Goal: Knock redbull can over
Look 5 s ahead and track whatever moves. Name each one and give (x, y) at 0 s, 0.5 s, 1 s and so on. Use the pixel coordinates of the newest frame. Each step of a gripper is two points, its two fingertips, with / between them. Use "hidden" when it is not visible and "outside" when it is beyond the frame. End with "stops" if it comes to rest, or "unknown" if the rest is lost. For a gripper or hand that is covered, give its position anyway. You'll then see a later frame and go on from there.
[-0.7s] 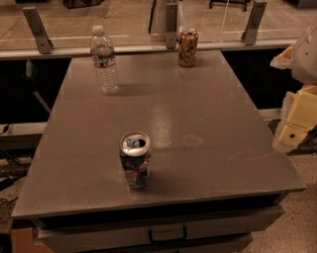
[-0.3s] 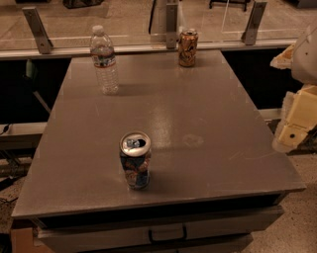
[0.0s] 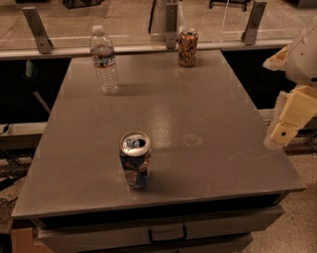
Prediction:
crumpled blue and silver Red Bull can: (136, 161) (136, 161) (136, 161) (136, 161) (136, 161) (139, 155) (143, 149) (153, 136) (177, 115) (201, 103) (212, 108)
white robot gripper with yellow fingers: (270, 145)/(265, 64) (226, 154)/(220, 81) (198, 165)/(190, 93) (178, 177)/(166, 104) (158, 189)/(142, 115) (152, 176)/(144, 119) (145, 162)/(145, 123) (148, 144)/(154, 117) (173, 122)/(176, 99) (196, 111)/(196, 90) (206, 117)/(204, 95)

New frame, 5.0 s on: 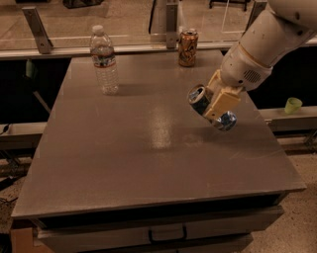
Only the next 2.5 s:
crumpled blue and silver Red Bull can: (212, 108) (209, 115) (198, 122) (190, 123) (191, 130) (192, 129)
white robot gripper with yellow fingers: (206, 117)/(204, 95) (203, 125)/(200, 102) (203, 131)/(195, 97) (206, 135)/(193, 83) (219, 132)/(207, 74) (261, 128)/(247, 66)

